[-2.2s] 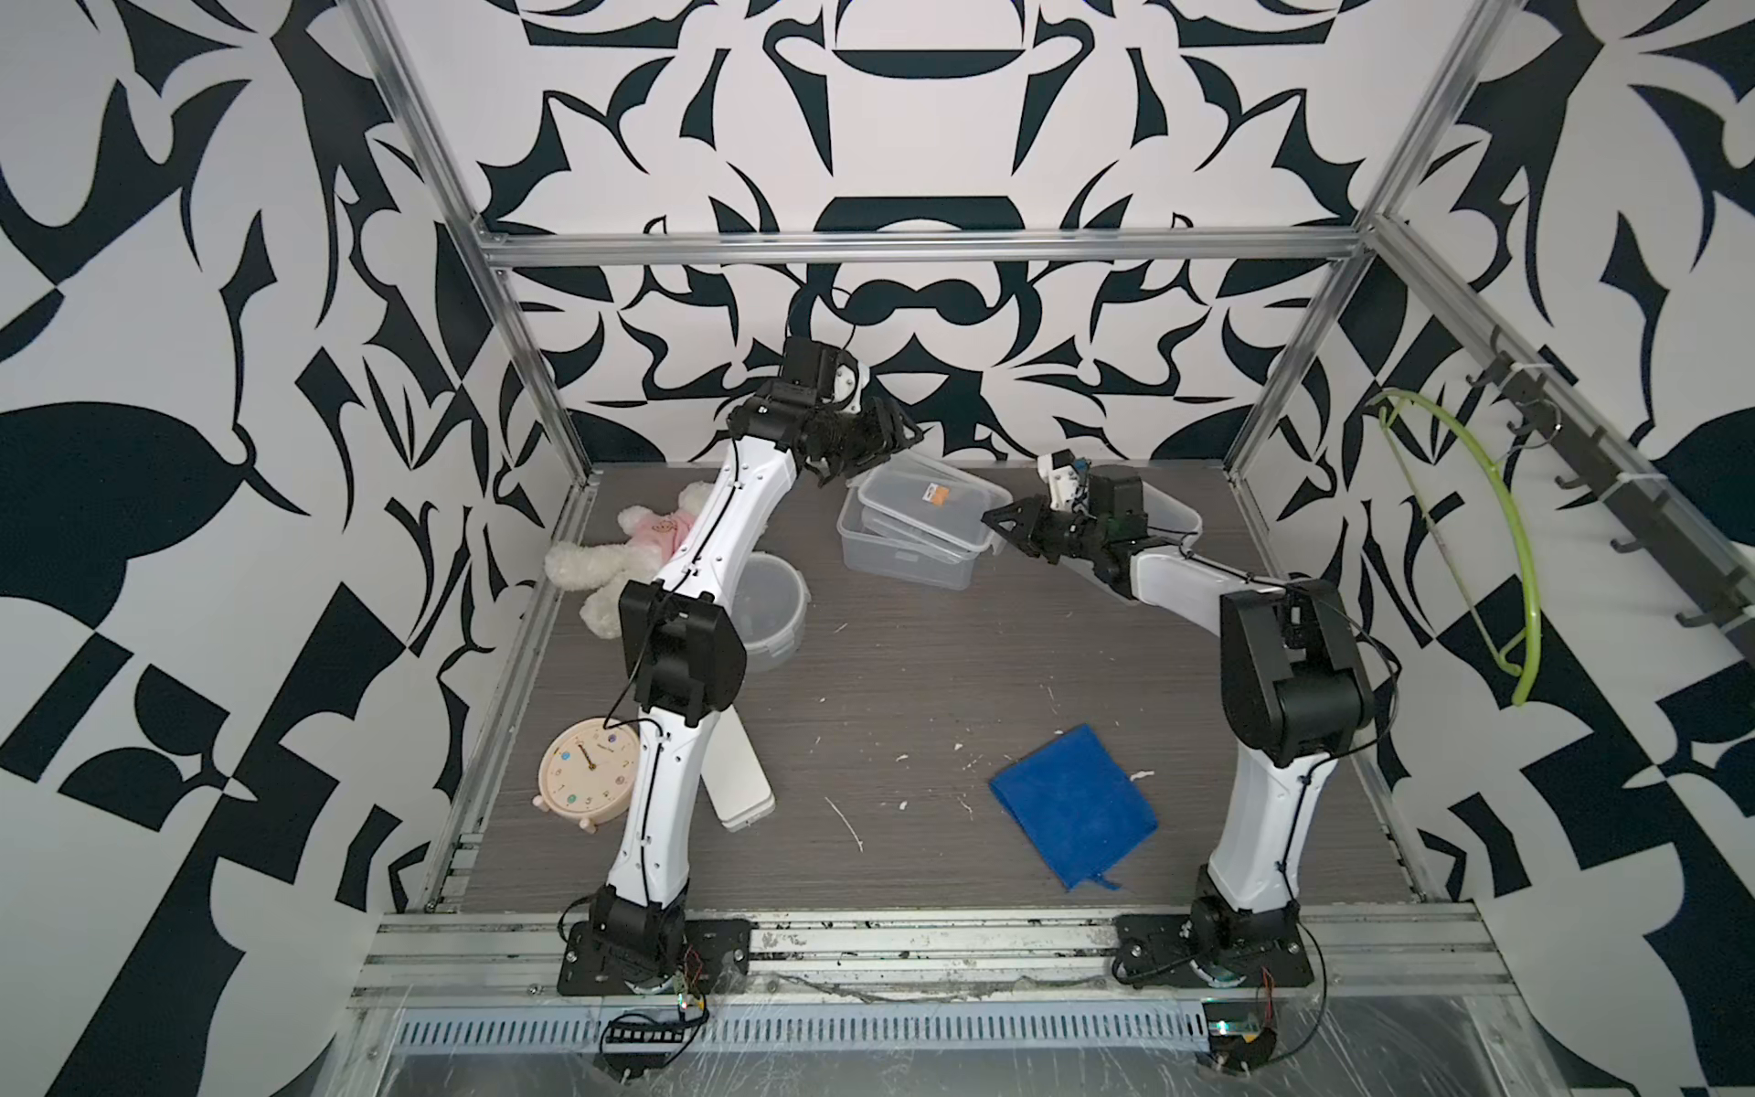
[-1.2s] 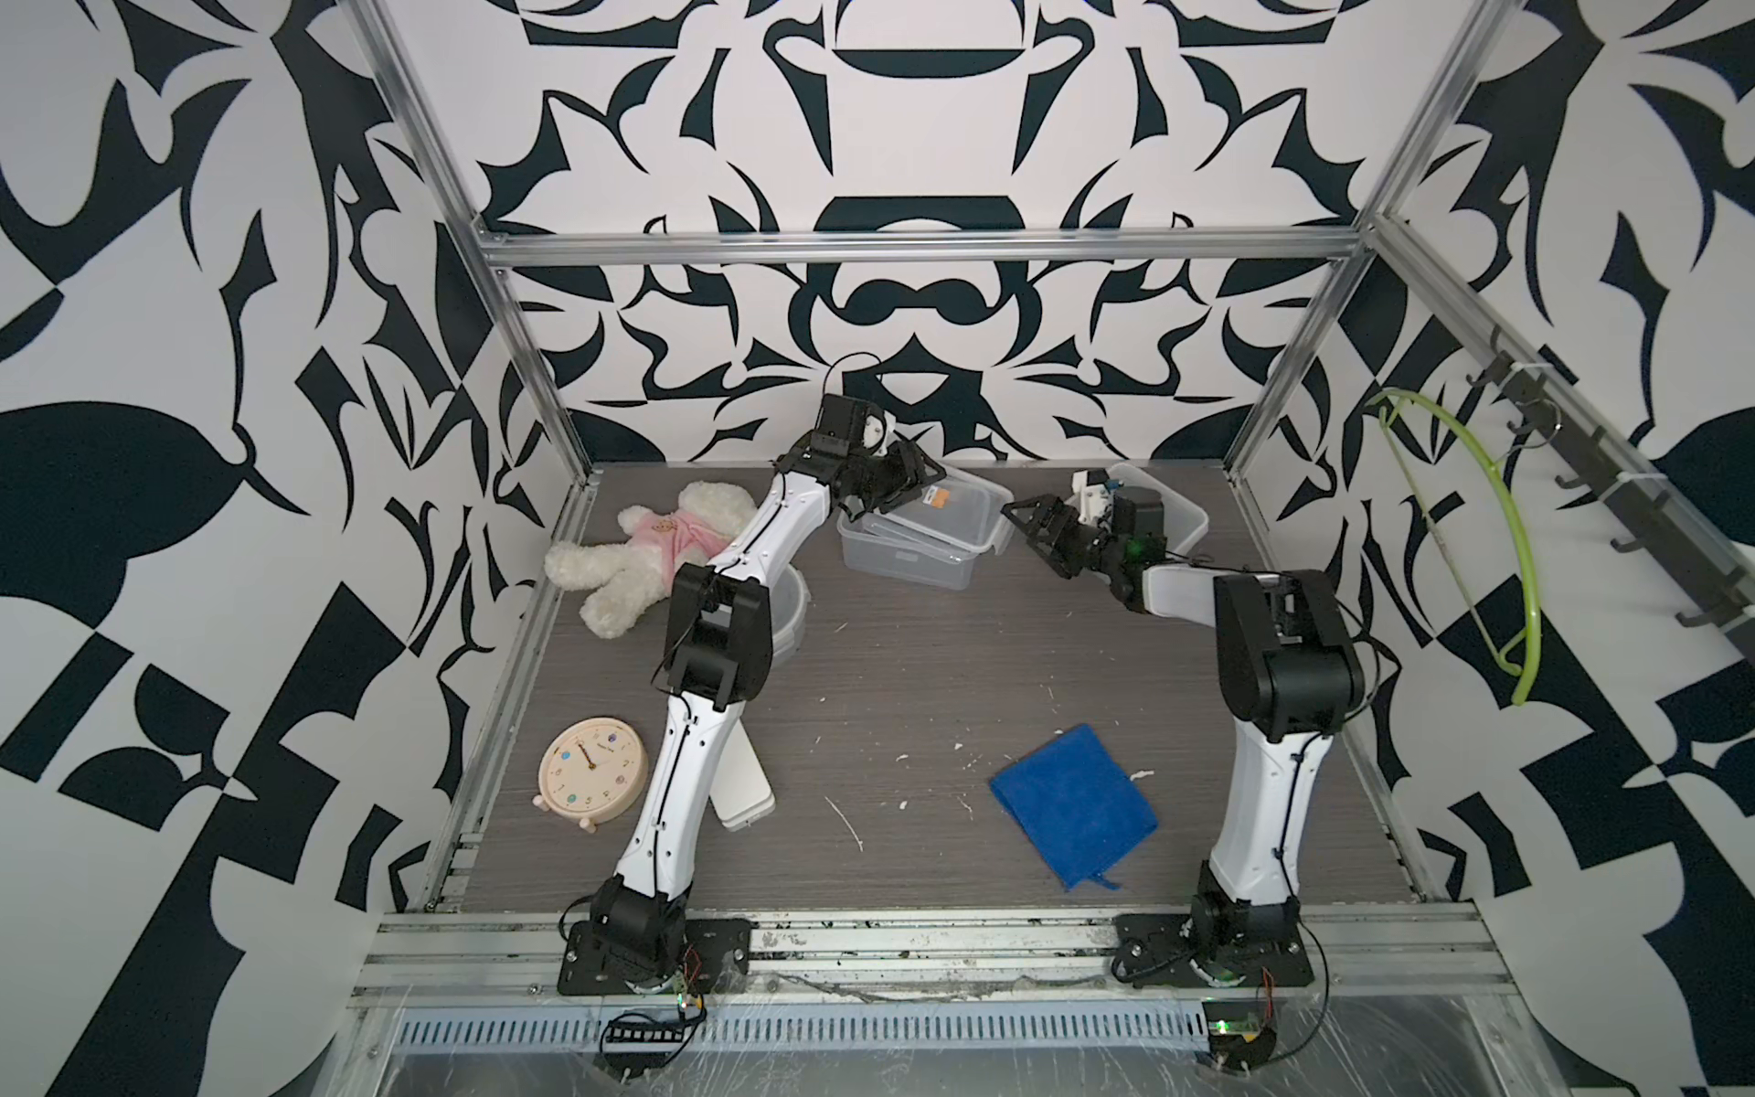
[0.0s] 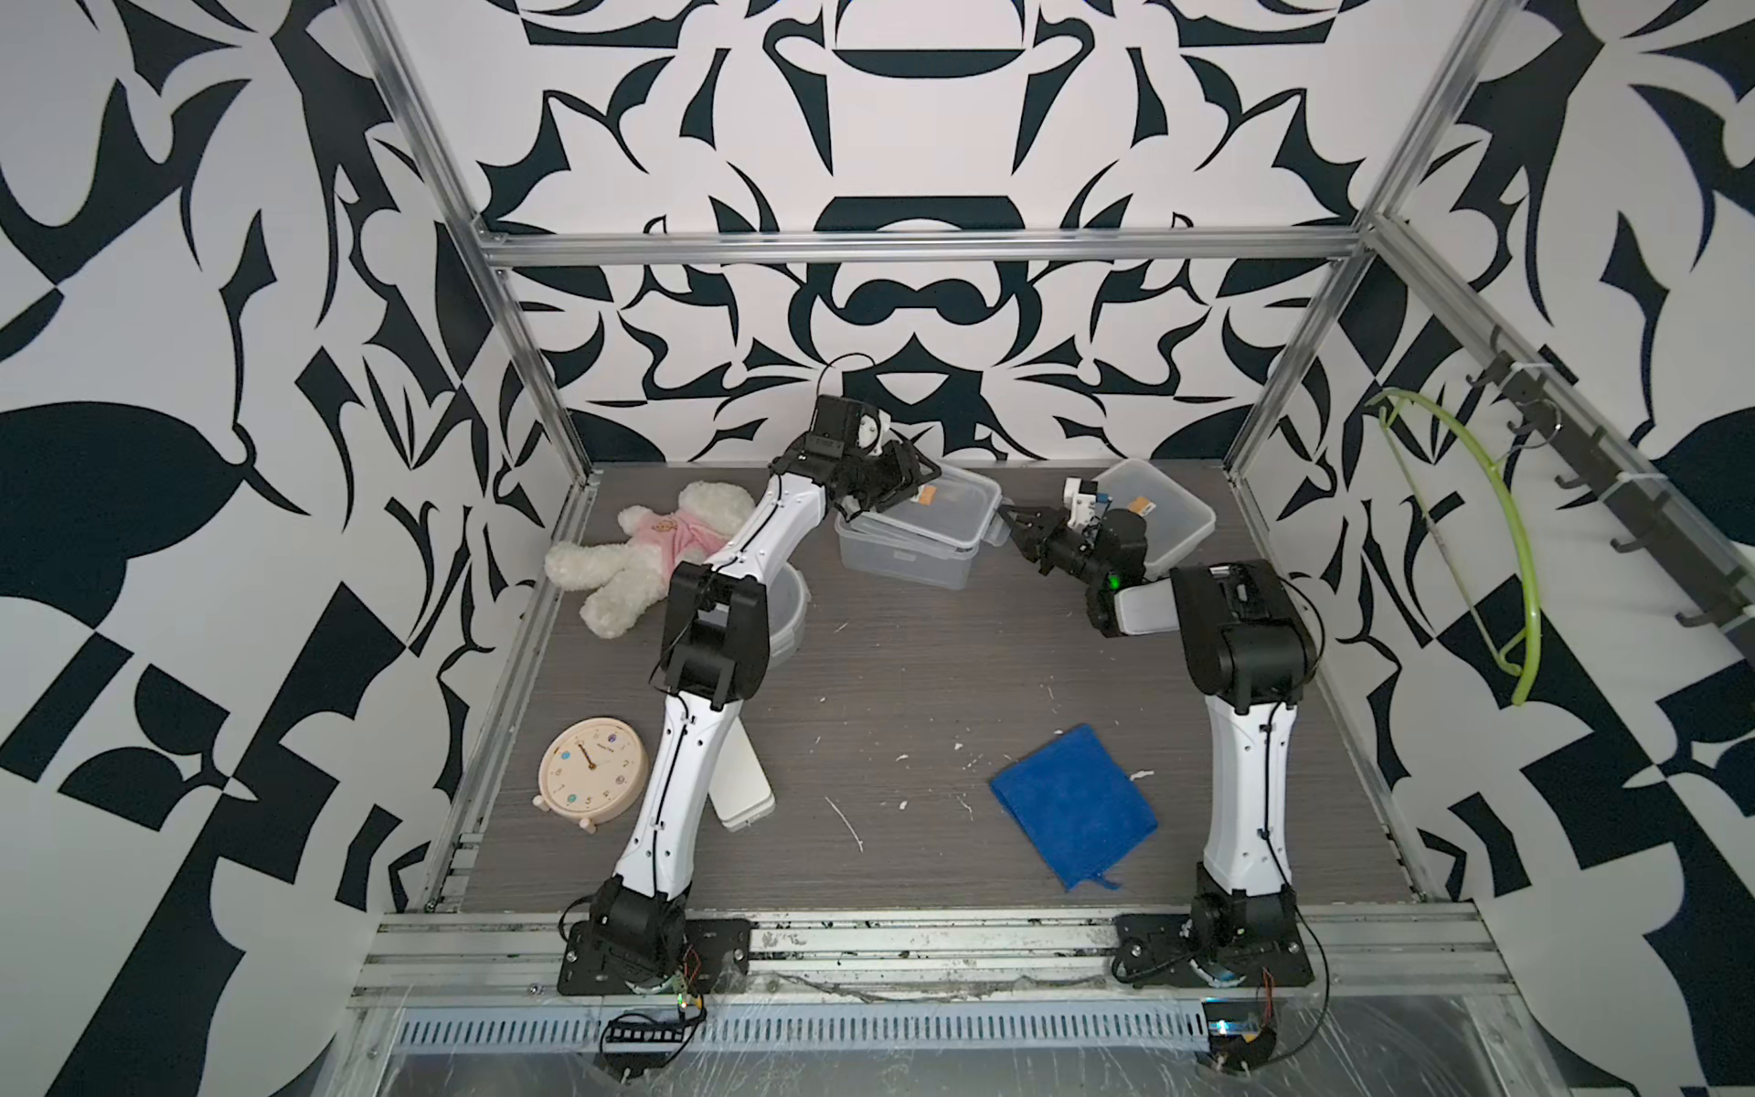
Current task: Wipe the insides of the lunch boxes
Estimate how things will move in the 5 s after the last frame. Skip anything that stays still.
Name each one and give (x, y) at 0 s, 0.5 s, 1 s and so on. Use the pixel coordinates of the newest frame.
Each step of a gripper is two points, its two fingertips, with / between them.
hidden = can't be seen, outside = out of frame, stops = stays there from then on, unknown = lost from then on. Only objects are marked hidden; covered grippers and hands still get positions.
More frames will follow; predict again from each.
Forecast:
clear rectangular lid: (924, 499) (919, 495) (913, 515) (908, 554) (1111, 625) (1211, 677) (1189, 688) (1171, 688) stops
blue cloth: (1072, 804) (1072, 804) (1072, 804) (1072, 804) (1072, 804) (1072, 804) (1072, 804) (1072, 804) (1070, 805) (1021, 786) (971, 666)
robot's left gripper: (918, 490)/(940, 473) (921, 490)/(944, 473) (899, 455)/(928, 435) (875, 467)/(907, 448) (862, 515)/(894, 496) (870, 534)/(901, 516) (871, 548)/(901, 530) (867, 559)/(899, 539) (862, 558)/(895, 537) (856, 566)/(890, 545) (852, 550)/(884, 531)
robot's right gripper: (997, 510)/(998, 516) (997, 508)/(997, 510) (934, 450)/(936, 452) (931, 490)/(933, 491) (1135, 547)/(1142, 546) (1164, 614)/(1170, 612) (1092, 648)/(1098, 647) (1056, 683)/(1110, 677) (1032, 808)/(1089, 800) (1029, 813)/(1060, 808) (942, 717)/(946, 714)

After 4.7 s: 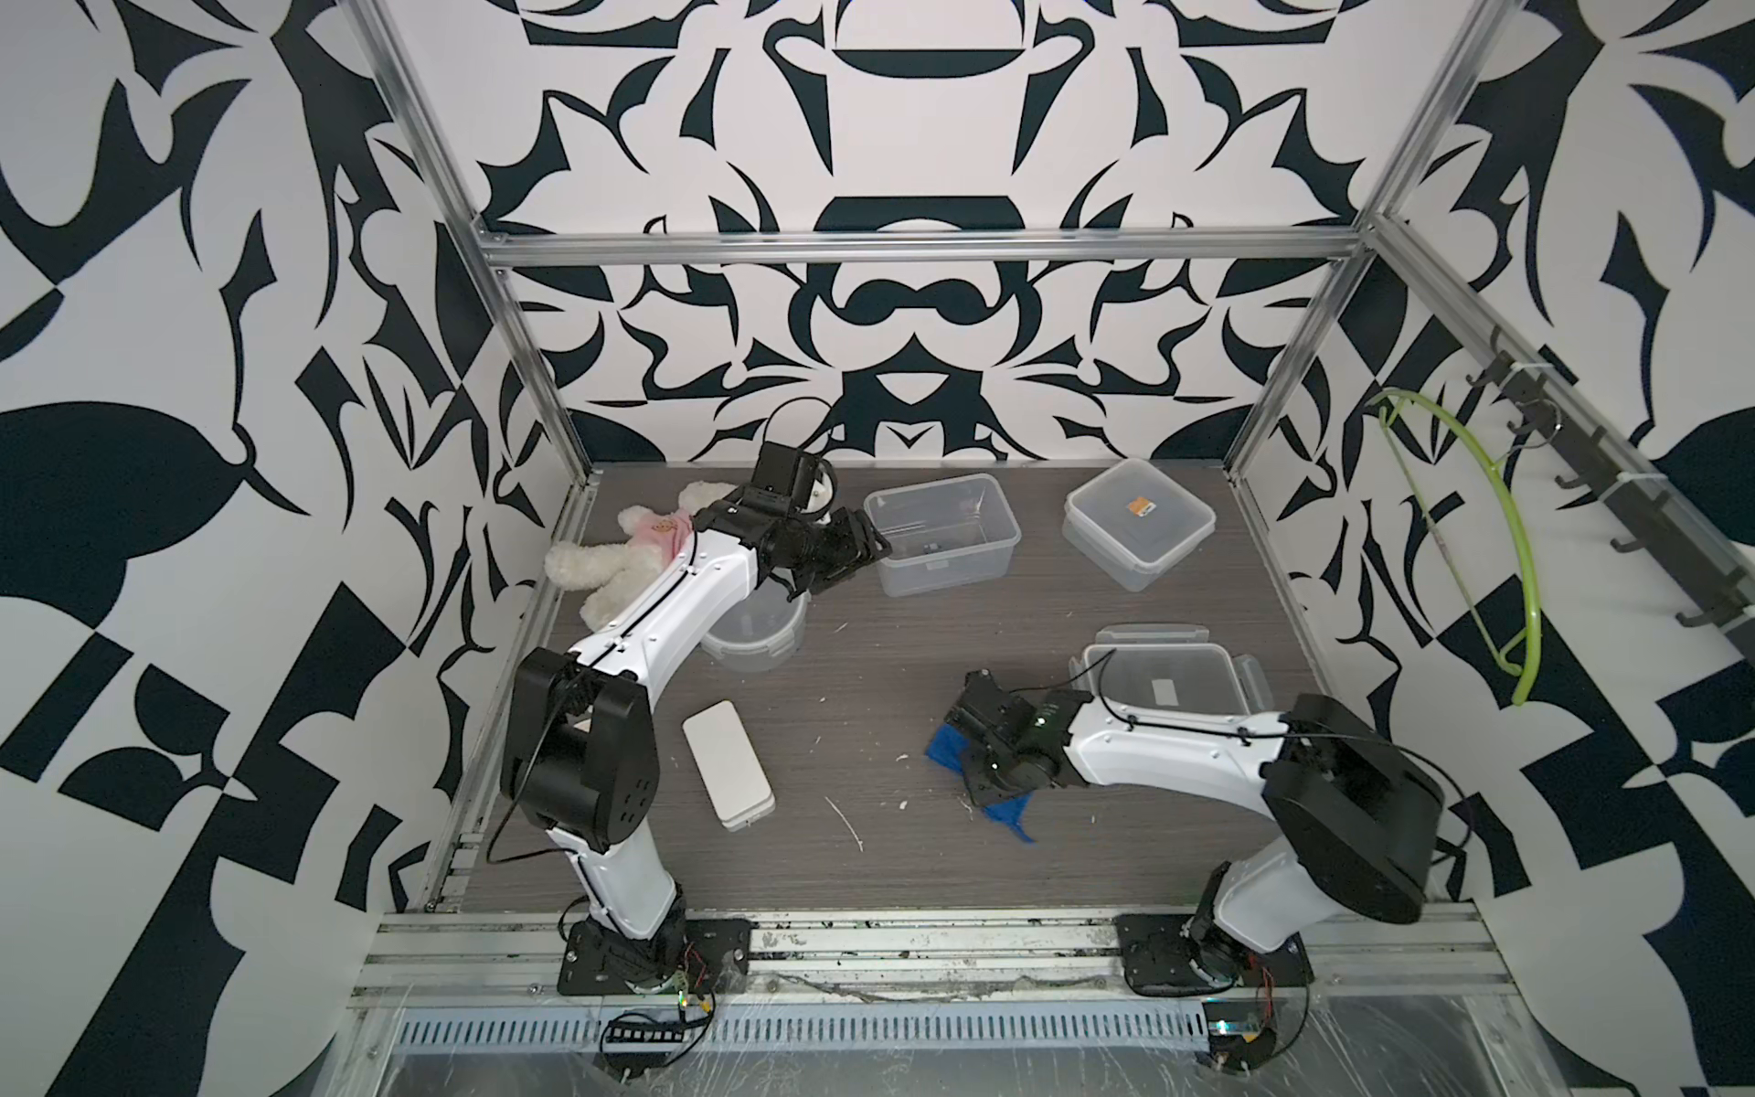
clear rectangular lunch box: (941, 535) (941, 537) (942, 539) (948, 563) (943, 591) (942, 607) (953, 613) stops
blue cloth: (984, 771) (963, 596) (930, 531) (912, 556) (912, 583) (937, 592) (954, 588) (939, 597) (976, 615) (965, 623) (901, 617)
robot's left gripper: (854, 569)/(888, 548) (855, 542)/(885, 525) (868, 538)/(889, 527) (881, 555)/(885, 553) (863, 580)/(868, 579) (871, 595)/(877, 594) (877, 598)/(882, 597) (881, 598)/(886, 596) (882, 599)/(887, 598) (878, 602)/(883, 601) (867, 606)/(873, 605)
robot's right gripper: (985, 780)/(990, 779) (946, 591)/(950, 590) (925, 522)/(929, 522) (899, 578)/(903, 577) (896, 591)/(901, 590) (947, 576)/(951, 576) (921, 573)/(926, 573) (988, 548)/(993, 548) (1035, 610)/(1040, 609) (937, 639)/(941, 638) (875, 637)/(879, 637)

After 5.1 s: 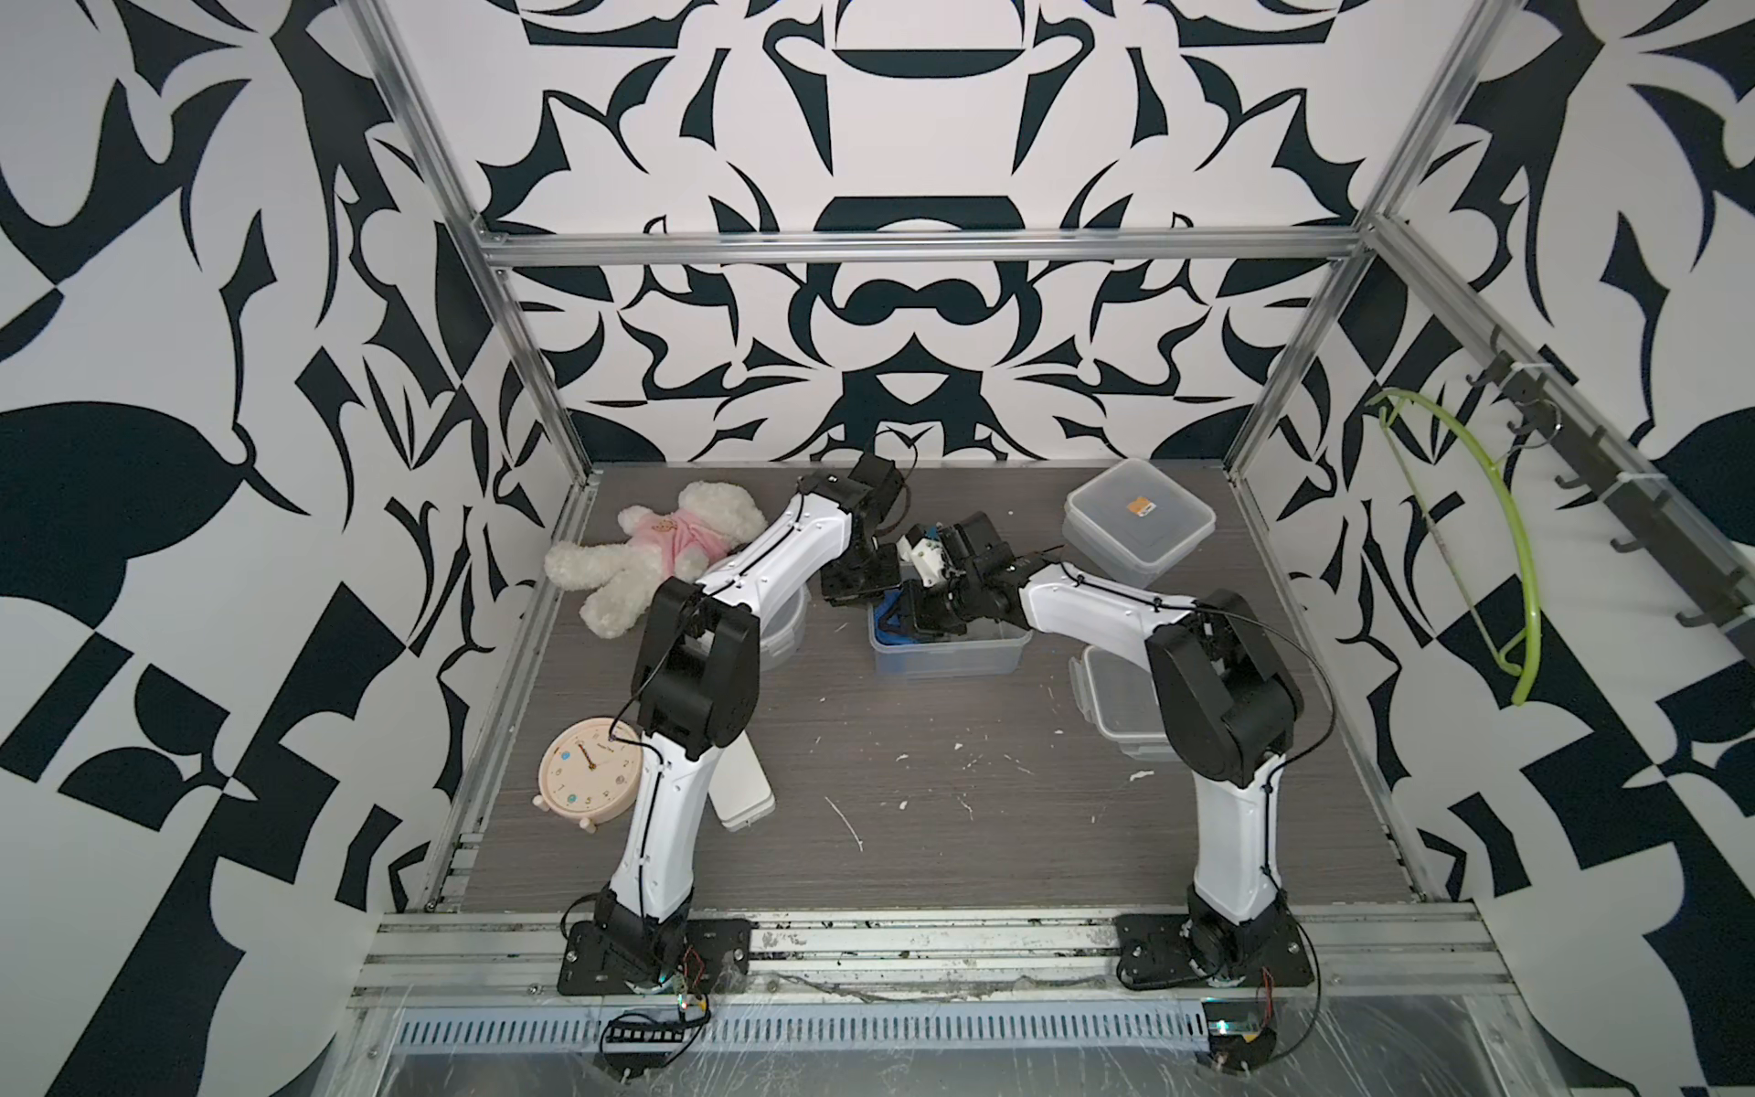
blue cloth: (902, 614) (962, 598) (984, 605) (939, 624) (933, 638) (971, 643) (978, 645) (928, 652) (922, 650) (965, 621) (926, 568)
robot's right gripper: (881, 625)/(885, 625) (936, 572)/(940, 572) (1017, 591)/(1022, 589) (891, 629)/(895, 628) (917, 657)/(921, 657) (998, 649)/(1003, 647) (998, 664)/(1002, 662) (907, 680)/(911, 678) (948, 691)/(952, 689) (992, 649)/(996, 648) (907, 537)/(912, 536)

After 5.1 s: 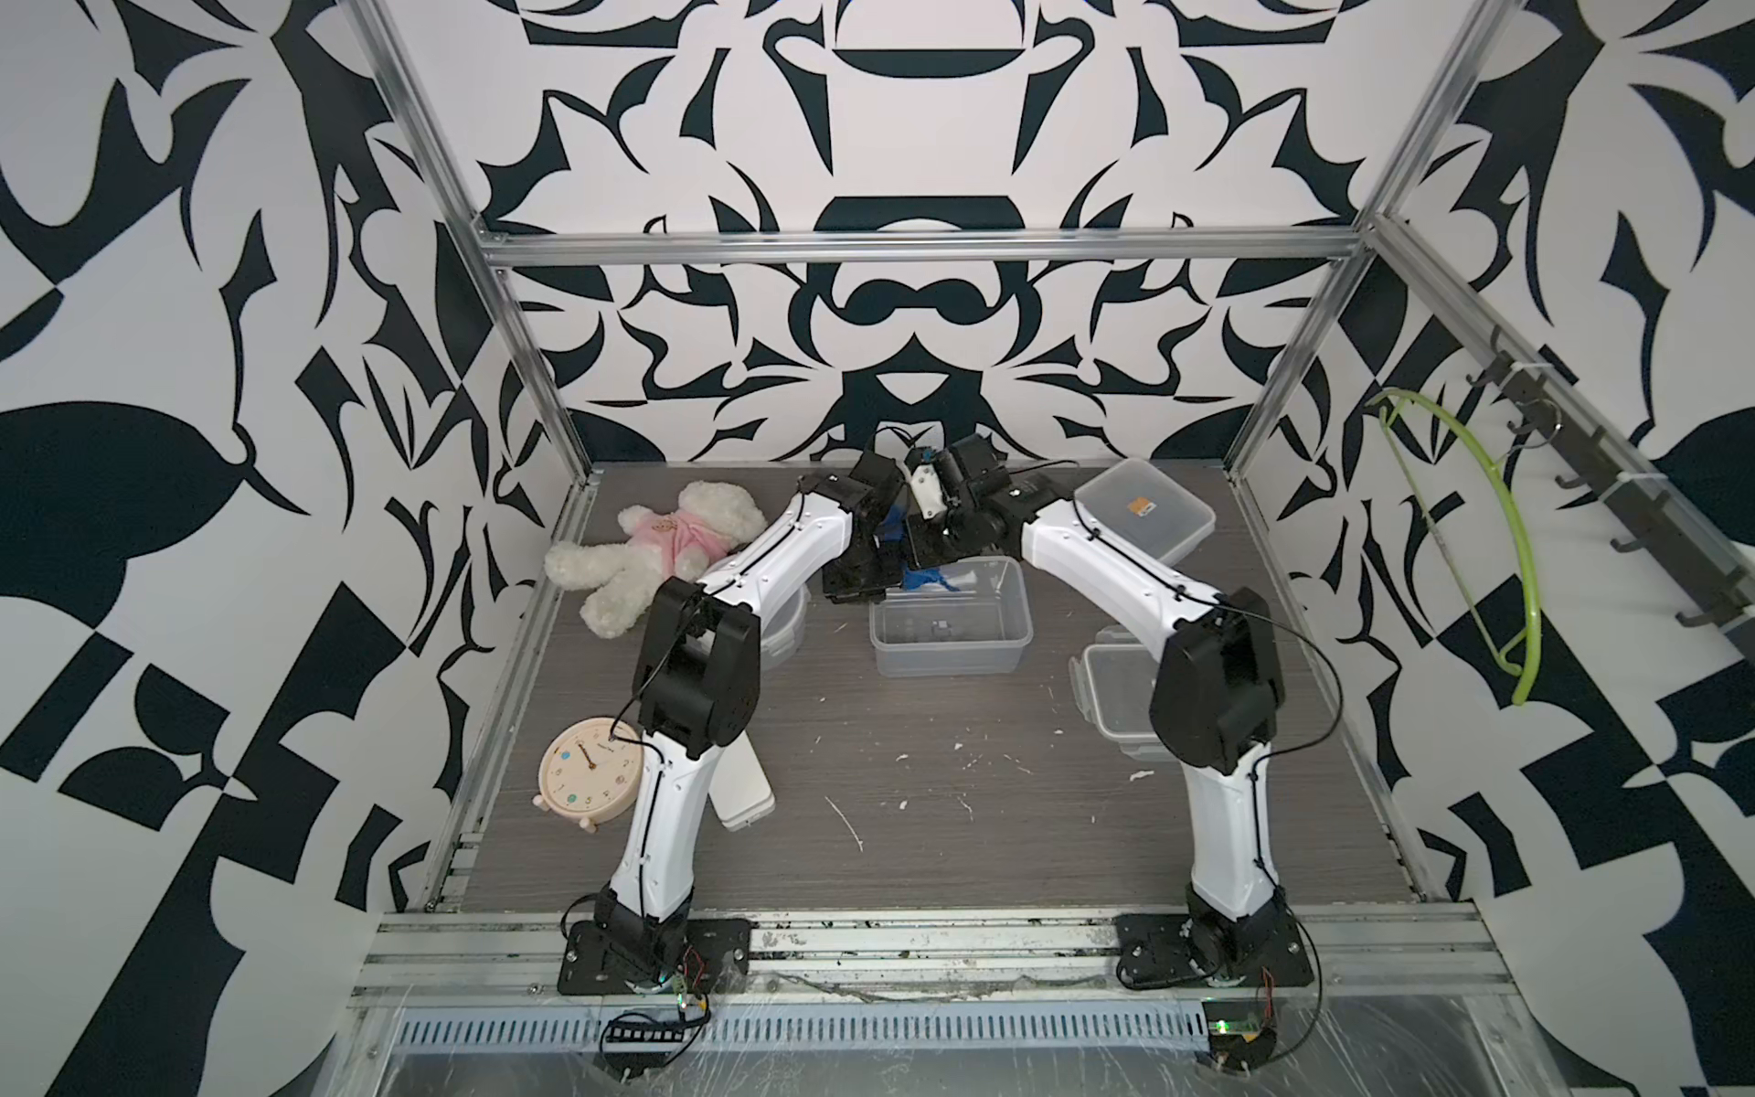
clear rectangular lunch box: (949, 617) (952, 617) (952, 615) (952, 614) (959, 610) (957, 606) (948, 616) (944, 603) (965, 605) (973, 597) (981, 594)
blue cloth: (916, 557) (994, 573) (1024, 680) (919, 656) (916, 640) (1023, 601) (928, 609) (906, 597) (960, 598) (995, 585) (1022, 578)
robot's left gripper: (873, 601)/(878, 600) (874, 601)/(879, 600) (874, 600)/(879, 599) (879, 598)/(884, 597) (875, 593)/(879, 592) (881, 592)/(886, 592) (877, 600)/(882, 600) (864, 586)/(869, 586) (895, 590)/(899, 590) (880, 590)/(885, 590) (905, 584)/(910, 583)
robot's right gripper: (900, 551)/(905, 550) (1025, 571)/(1030, 571) (1039, 685)/(1045, 684) (919, 654)/(924, 652) (904, 641)/(908, 639) (1056, 612)/(1061, 612) (912, 606)/(916, 605) (895, 599)/(899, 599) (984, 590)/(988, 590) (914, 585)/(918, 585) (1041, 557)/(1046, 557)

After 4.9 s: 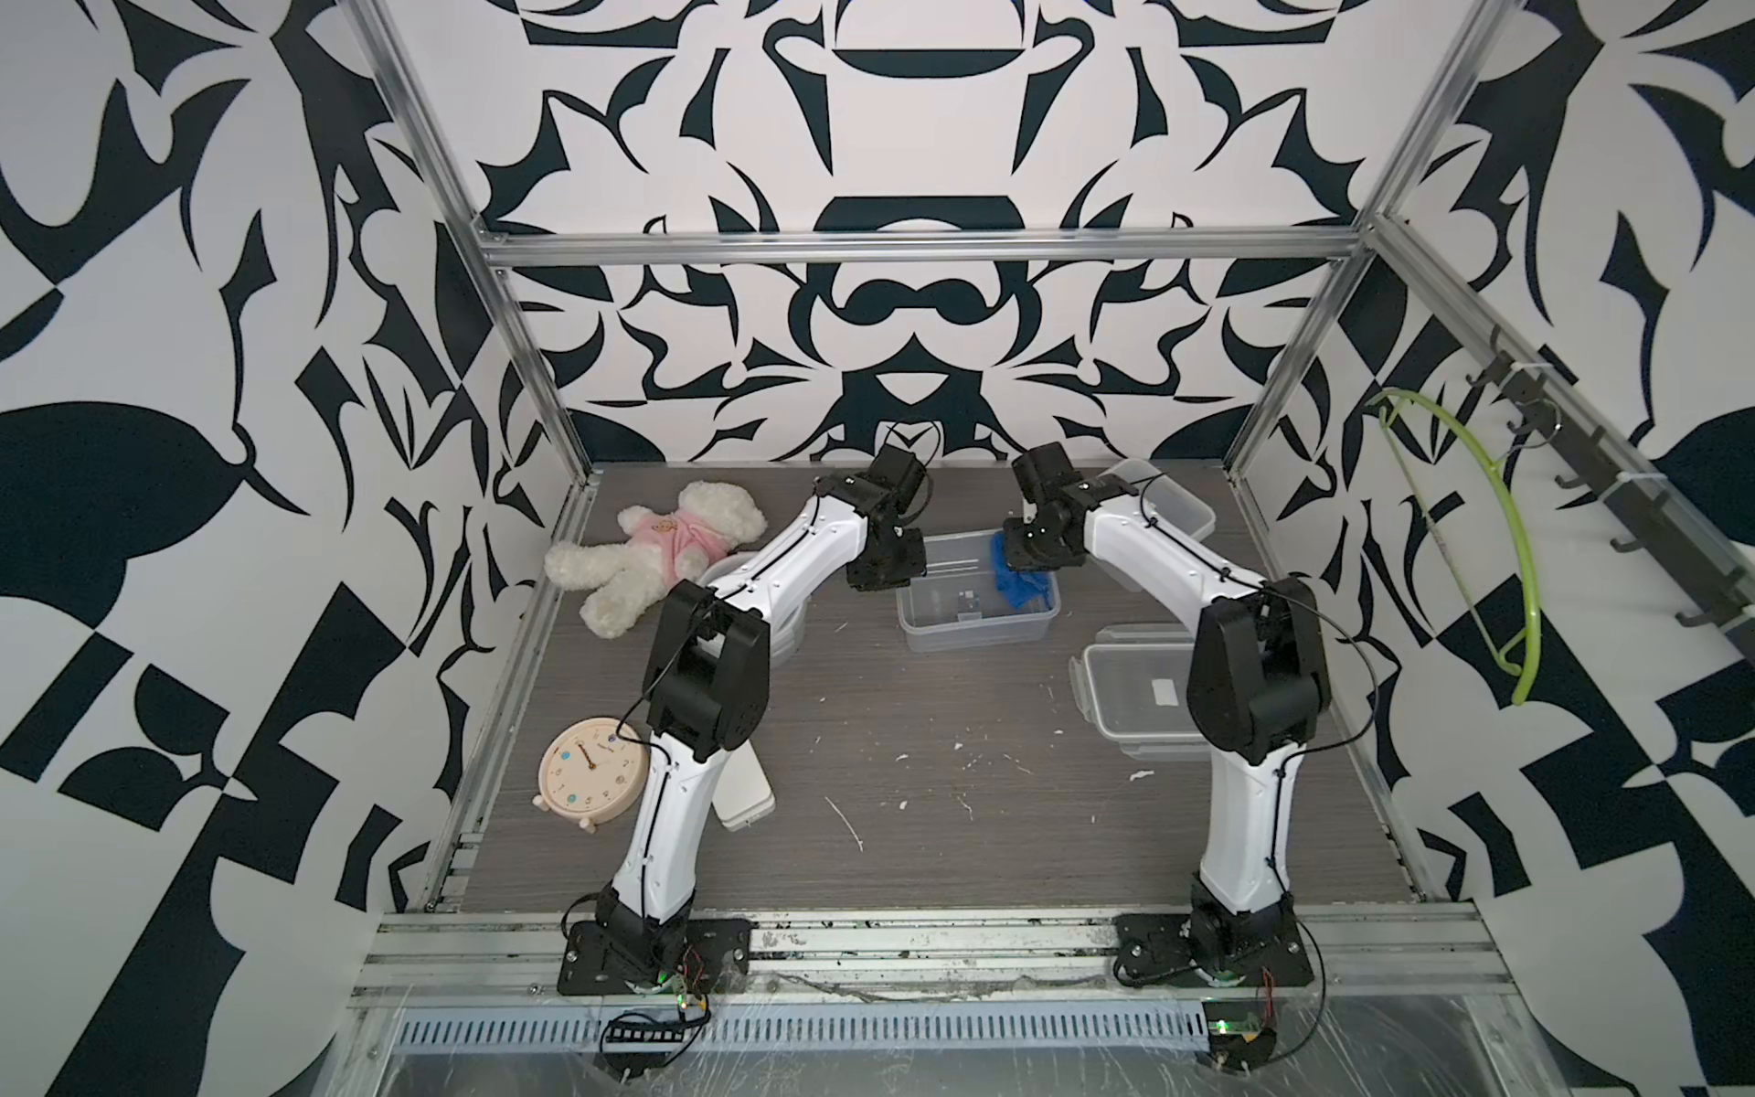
clear rectangular lunch box: (976, 590) (976, 617) (961, 632) (952, 617) (958, 608) (931, 577) (871, 527) (854, 512) stops
blue cloth: (1017, 573) (1001, 612) (941, 630) (902, 609) (964, 590) (1000, 563) (987, 636) (969, 782) (965, 790) stops
robot's left gripper: (898, 584)/(903, 583) (891, 605)/(896, 604) (889, 609)/(893, 609) (878, 597)/(882, 596) (894, 594)/(899, 593) (873, 568)/(877, 567) (769, 521)/(773, 519) (788, 520)/(799, 514) (793, 540)/(806, 533) (850, 542)/(868, 536) (975, 593)/(1009, 589)
robot's right gripper: (1027, 556)/(1033, 556) (1020, 636)/(1024, 633) (914, 657)/(918, 656) (895, 632)/(899, 632) (994, 604)/(999, 603) (1000, 514)/(1005, 514) (981, 677)/(986, 676) (955, 808)/(1008, 773) (949, 817)/(1009, 774) (964, 729)/(1023, 690) (1111, 501)/(1175, 520)

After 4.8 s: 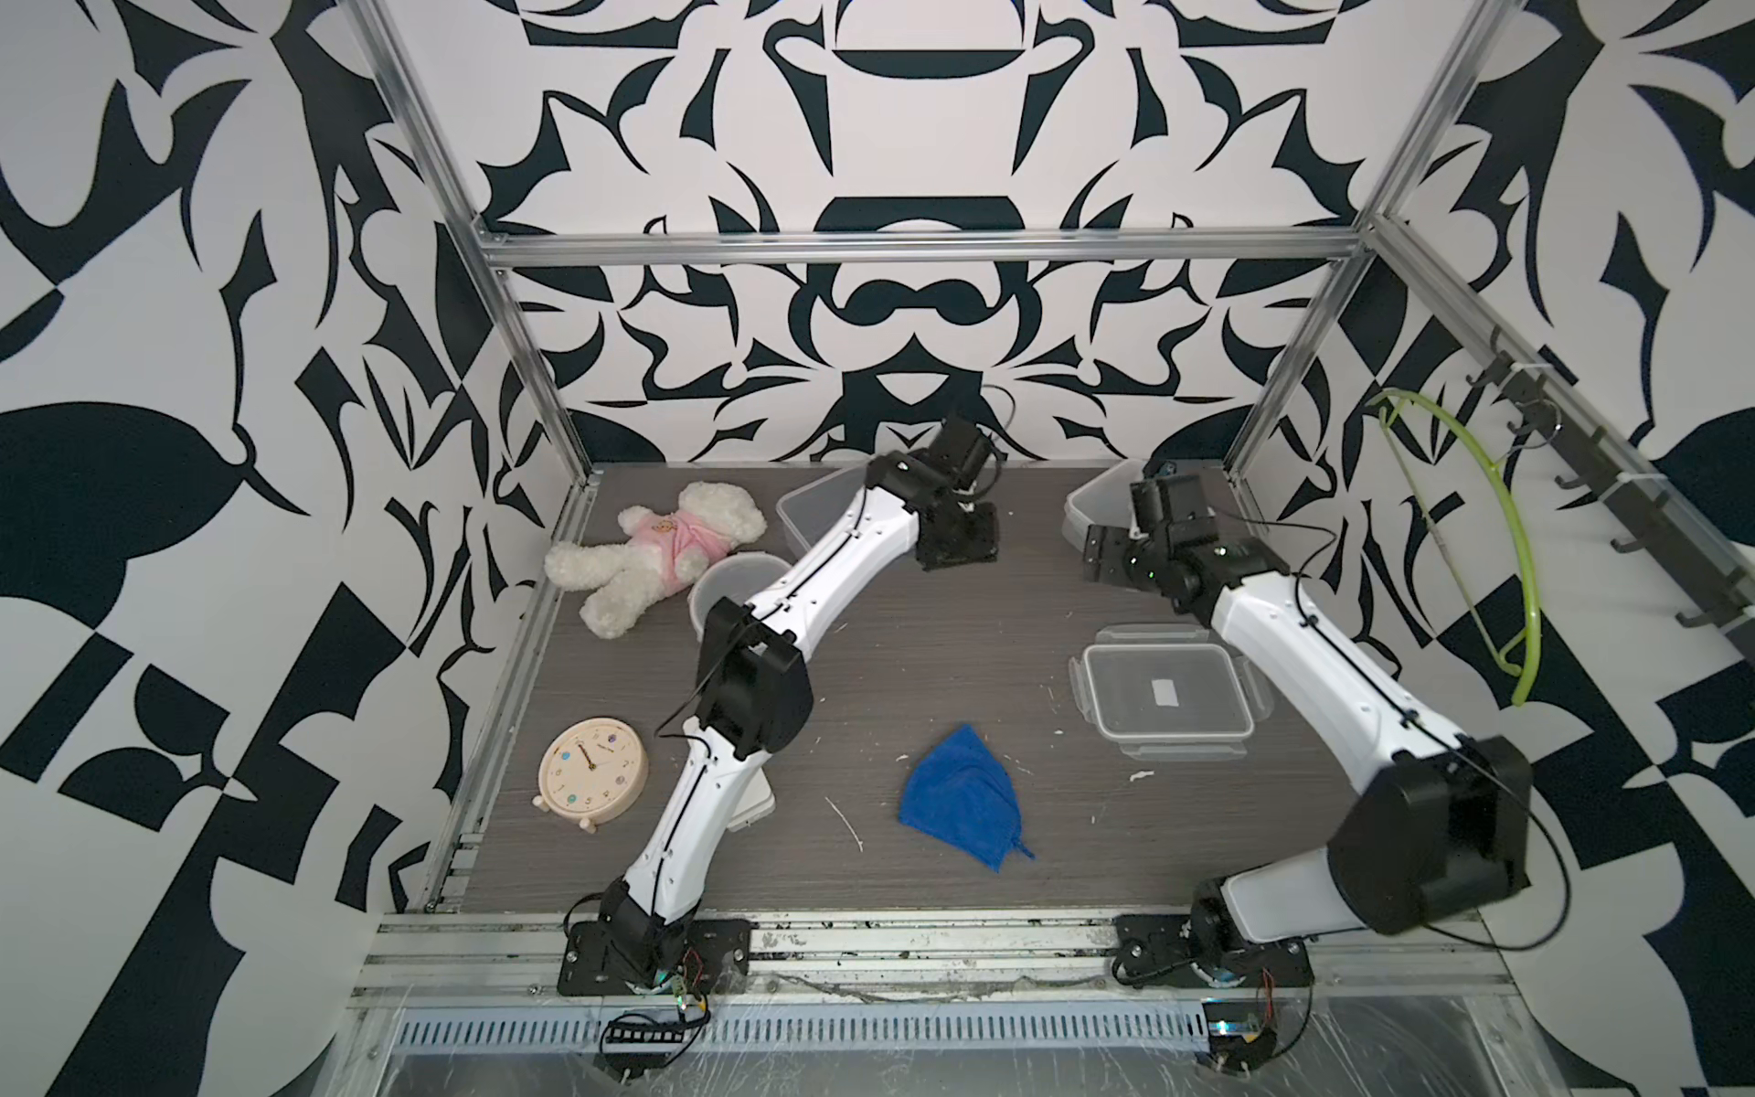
square lunch box with lid: (1138, 521) (1138, 521) (1138, 521) (1129, 525) (1070, 547) (973, 576) (969, 576) (959, 589) stops
robot's left gripper: (962, 555)/(991, 551) (982, 581)/(1014, 576) (986, 603)/(1018, 597) (984, 604)/(1016, 598) (965, 609)/(998, 604) (917, 591)/(955, 583) (863, 558)/(901, 546) (891, 579)/(927, 568) (934, 606)/(964, 598) (944, 602)/(972, 592) (953, 597)/(980, 587)
robot's right gripper: (1086, 551)/(1153, 561) (1140, 482)/(1205, 500) (1156, 462)/(1225, 464) (1127, 471)/(1187, 482) (1058, 501)/(1109, 519) (977, 554)/(1030, 568) (997, 539)/(1051, 549) (974, 576)/(1014, 589) (1020, 565)/(1043, 588) (996, 579)/(1007, 597) (1014, 580)/(1017, 582)

